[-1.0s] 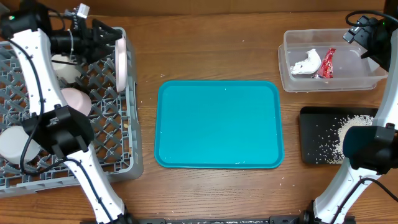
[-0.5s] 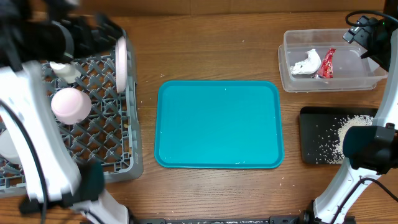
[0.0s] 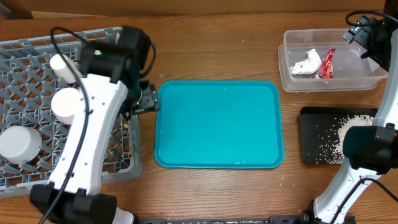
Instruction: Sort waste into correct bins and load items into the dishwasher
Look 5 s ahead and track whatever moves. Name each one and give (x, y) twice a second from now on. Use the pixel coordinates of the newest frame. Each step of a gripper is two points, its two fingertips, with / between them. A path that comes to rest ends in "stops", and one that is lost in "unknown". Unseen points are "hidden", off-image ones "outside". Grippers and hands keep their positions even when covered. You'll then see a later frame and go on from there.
robot's left gripper: (118, 116)/(147, 109) (120, 127)/(137, 121) (123, 147)/(135, 143) (124, 154)/(130, 152) (115, 159)/(126, 156) (106, 165)/(121, 160) (111, 144)/(128, 137) (109, 153)/(142, 143) (92, 215)/(123, 203) (108, 142)/(146, 145) (107, 124)/(142, 126)

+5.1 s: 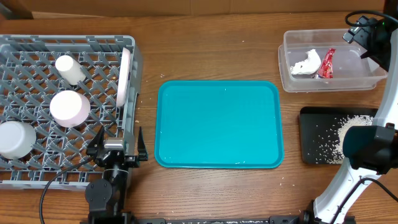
robot's right gripper: (352, 44)/(382, 65) (352, 43)/(382, 65) (352, 44)/(382, 65) (352, 44)/(383, 65) (377, 18)/outside outside/(375, 0) (331, 11)/(369, 25) (298, 98)/(331, 97) (288, 125)/(320, 121) (295, 125)/(328, 126) (294, 125)/(329, 125)

